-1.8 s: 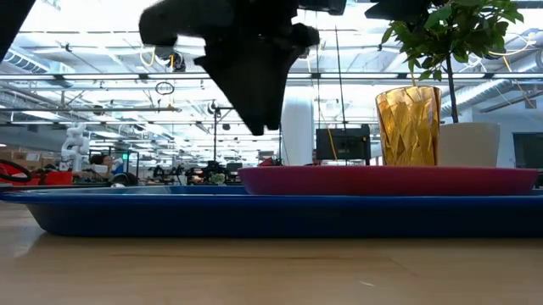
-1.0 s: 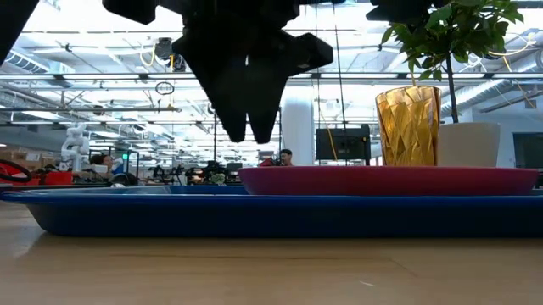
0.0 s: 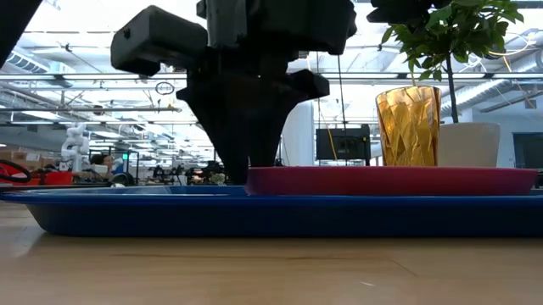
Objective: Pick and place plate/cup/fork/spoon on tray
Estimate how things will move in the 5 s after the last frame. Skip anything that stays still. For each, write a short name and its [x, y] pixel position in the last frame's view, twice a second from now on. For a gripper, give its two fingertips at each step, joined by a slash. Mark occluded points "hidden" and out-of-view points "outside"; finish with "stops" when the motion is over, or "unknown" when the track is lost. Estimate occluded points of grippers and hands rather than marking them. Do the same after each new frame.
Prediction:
red plate: [392, 181] [388, 182] [383, 182] stops
robot's left gripper: [263, 176]/[241, 179] [238, 177]/[214, 179] [264, 122]/[246, 121] [252, 89]/[238, 88] [305, 79]/[304, 81] outside outside outside [189, 73]/[190, 73] [182, 87]/[183, 87] [180, 89]/[182, 89]
robot's right gripper: [374, 3]/[370, 17] [374, 5]/[371, 19] [374, 4]/[371, 19] [374, 4]/[371, 18] [375, 5]/[371, 19] [390, 11]/[386, 25] outside outside [266, 51]/[273, 56] [252, 140]/[260, 142] [256, 176]/[264, 177]

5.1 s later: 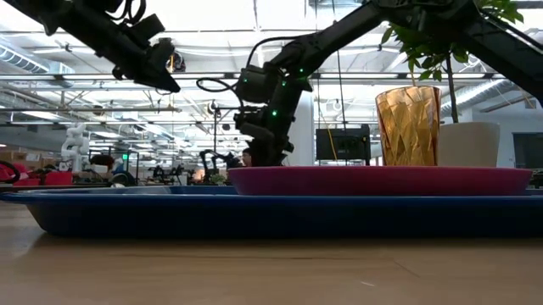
robot's left gripper: [180, 91]/[181, 91] [176, 96]/[178, 96] [178, 96]/[179, 96] [213, 125]/[216, 129] [244, 139]/[243, 141] [248, 160]/[241, 162] [251, 177]/[244, 179] [256, 185]/[249, 187] [253, 193]/[247, 195] [250, 197]/[247, 197] [244, 194]/[244, 194]
robot's right gripper: [255, 179]/[263, 180] [249, 189]/[257, 190] [245, 160]/[253, 162] [263, 81]/[268, 86] [292, 60]/[298, 67] [312, 37]/[315, 46] [320, 41]/[322, 50] stops

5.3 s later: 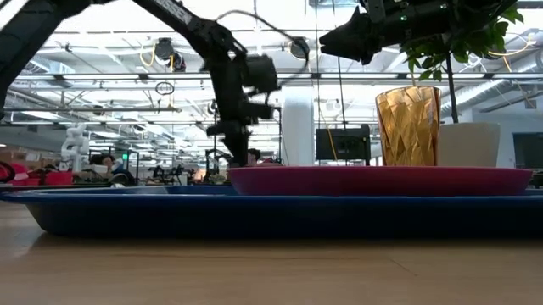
metal fork: [257, 166] [248, 103] [215, 121] [183, 139] [171, 156] [174, 171] [176, 186] stops
robot's left gripper: [245, 167]/[245, 167] [229, 110]/[228, 110] [201, 89]/[198, 89] [181, 130]/[179, 130] [173, 172]/[171, 173] [169, 184]/[166, 185] [168, 194]/[164, 195] [170, 193]/[159, 195] [186, 189]/[172, 191] [207, 120]/[199, 124] [160, 113]/[159, 115]
robot's right gripper: [320, 41]/[322, 50] [325, 38]/[328, 46] [331, 29]/[333, 38] [331, 34]/[334, 43] [333, 43]/[335, 51] [334, 45]/[336, 53] [334, 45]/[336, 53] [334, 45]/[336, 53] [334, 45]/[336, 53] [333, 42]/[335, 51] [334, 14]/[335, 26]

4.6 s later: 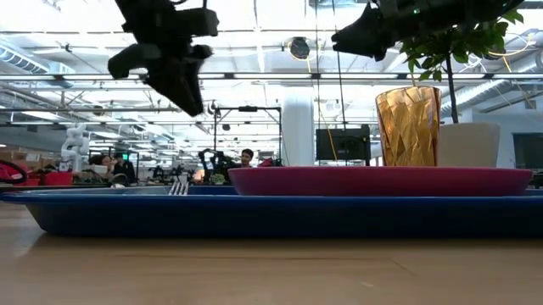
robot's left gripper: [203, 113]/[198, 116] [146, 117]/[146, 119] [129, 130]/[131, 132] [143, 157]/[139, 159] [117, 170]/[107, 172] [124, 167]/[115, 169] [131, 164]/[122, 166] [142, 161]/[134, 164] stops
robot's right gripper: [332, 38]/[334, 48] [337, 6]/[337, 19] outside/[339, 9] [341, 1]/[340, 13] stops

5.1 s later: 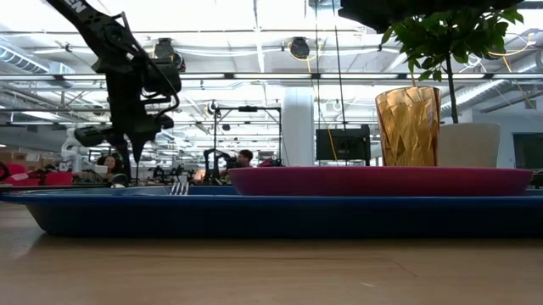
spoon with reddish-brown handle: [120, 186] [120, 186] [120, 186] [120, 186] [120, 186] [120, 186] [120, 186] [123, 186] [128, 185] [133, 184] [138, 180]
robot's left gripper: [137, 164]/[129, 166] [140, 167]/[132, 169] [150, 173]/[141, 176] [141, 184]/[132, 186] [125, 186]/[116, 187] [124, 195]/[115, 196] [136, 186]/[128, 188] [133, 193]/[124, 195] [127, 197]/[126, 197] [129, 188]/[129, 188] [138, 179]/[138, 179]

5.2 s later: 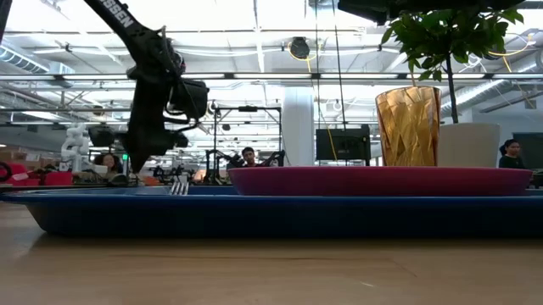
red plate: [380, 182] [380, 182] [380, 182] [380, 182] [380, 182] [390, 182] [404, 182] stops
blue tray: [293, 213] [293, 213] [293, 213] [293, 213] [293, 213] [303, 213] [318, 213] stops
metal fork: [179, 187] [179, 187] [179, 187] [179, 187] [179, 187] [182, 187] [190, 187] stops
spoon with reddish-brown handle: [140, 178] [182, 149] [218, 115] [215, 123] [199, 138] [194, 170] [207, 172] [210, 181] [210, 186] stops
robot's left gripper: [136, 175]/[136, 175] [178, 148]/[178, 148] [218, 119]/[218, 119] [214, 114]/[214, 114] [206, 145]/[206, 145] [199, 169]/[199, 169] [209, 181]/[209, 181] [210, 184]/[208, 186] [207, 191]/[199, 199] [210, 171]/[203, 180] [213, 114]/[209, 122]

